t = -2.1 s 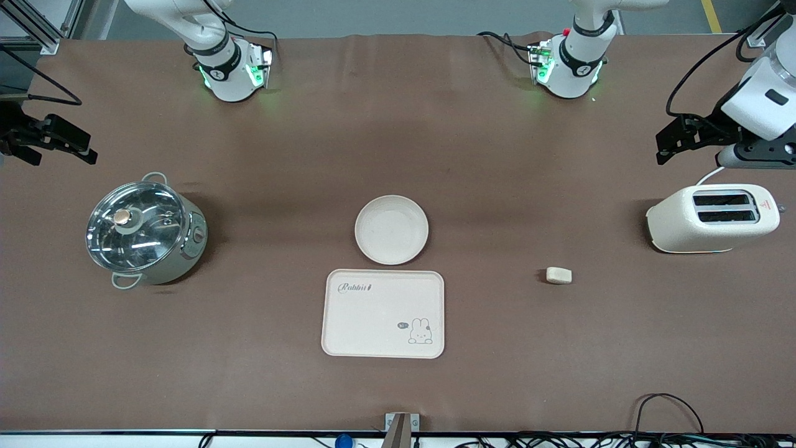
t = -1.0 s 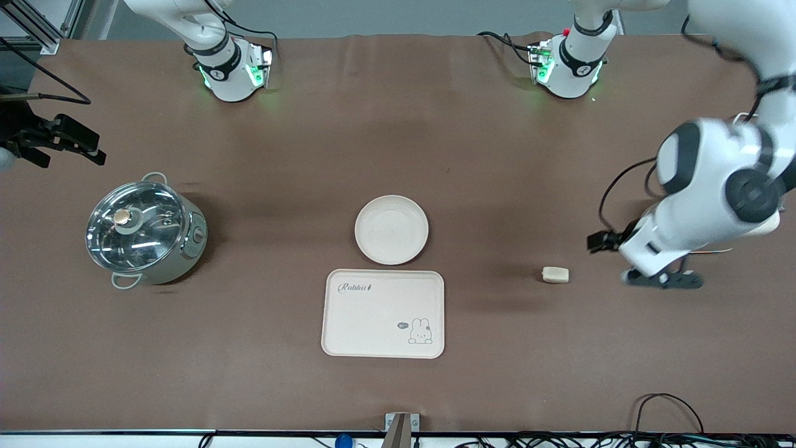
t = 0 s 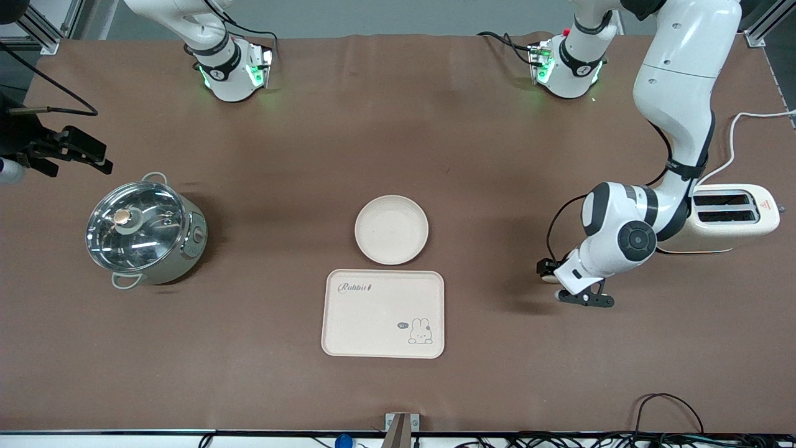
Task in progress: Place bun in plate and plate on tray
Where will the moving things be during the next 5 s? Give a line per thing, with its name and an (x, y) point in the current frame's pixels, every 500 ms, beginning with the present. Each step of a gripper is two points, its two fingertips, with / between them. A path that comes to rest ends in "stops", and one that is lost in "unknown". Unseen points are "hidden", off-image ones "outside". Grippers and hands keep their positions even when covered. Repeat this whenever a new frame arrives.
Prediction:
small white bun: (555, 274) (533, 264) (479, 241) hidden hidden (413, 224) stops
robot's left gripper: (543, 273)/(571, 277) (535, 272)/(542, 272) (452, 226)/(457, 225) (401, 209)/(408, 208) (388, 222)/(411, 217) (413, 232)/(448, 225) (565, 241)/(610, 239) (637, 189)/(688, 187) (666, 166)/(718, 167) (673, 175)/(726, 177) (700, 181)/(753, 181)
robot's right gripper: (59, 172)/(109, 169) (59, 172)/(108, 170) (58, 172)/(108, 170) (64, 175)/(114, 172) (106, 202)/(151, 197) (139, 211)/(183, 205) (200, 225)/(237, 219) (286, 244)/(318, 240) (328, 246)/(357, 241) (341, 238)/(364, 230) (349, 238)/(365, 233)

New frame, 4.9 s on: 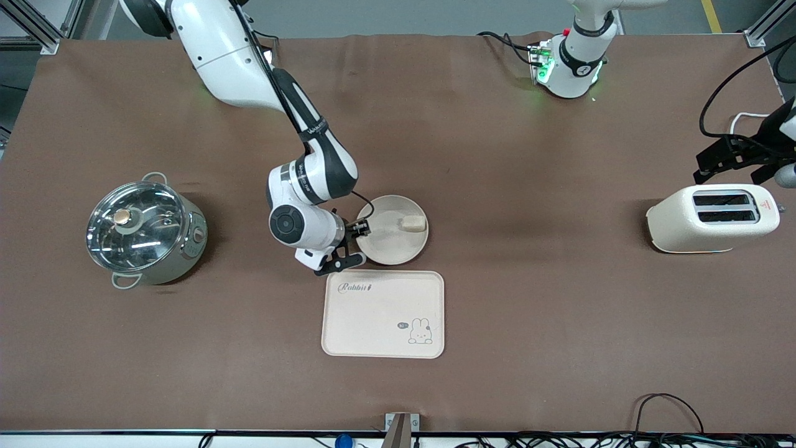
small white bun: (413, 224) (413, 224) (414, 224) (416, 230) (417, 257) (413, 294) (408, 318) stops
round cream plate: (392, 229) (392, 229) (392, 229) (394, 234) (392, 259) (387, 292) (384, 313) stops
robot's right gripper: (346, 238)/(365, 232) (352, 237)/(363, 234) (358, 236)/(360, 235) (358, 235)/(360, 235) (357, 254)/(358, 254) (352, 287)/(353, 288) (351, 300)/(353, 301) (354, 302)/(356, 303) (350, 302)/(361, 305) (297, 302)/(328, 305) (179, 277)/(221, 276)

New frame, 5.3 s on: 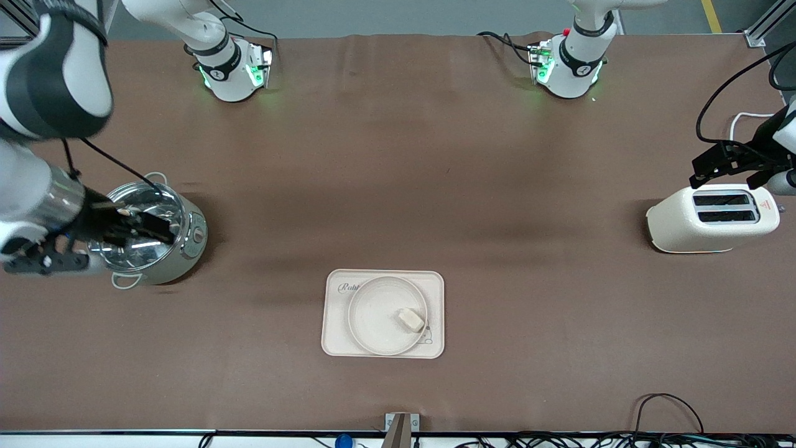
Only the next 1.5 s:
robot's right gripper: (125, 240)/(169, 238) (75, 192)/(124, 191) (26, 165)/(79, 166) (29, 160)/(81, 158)

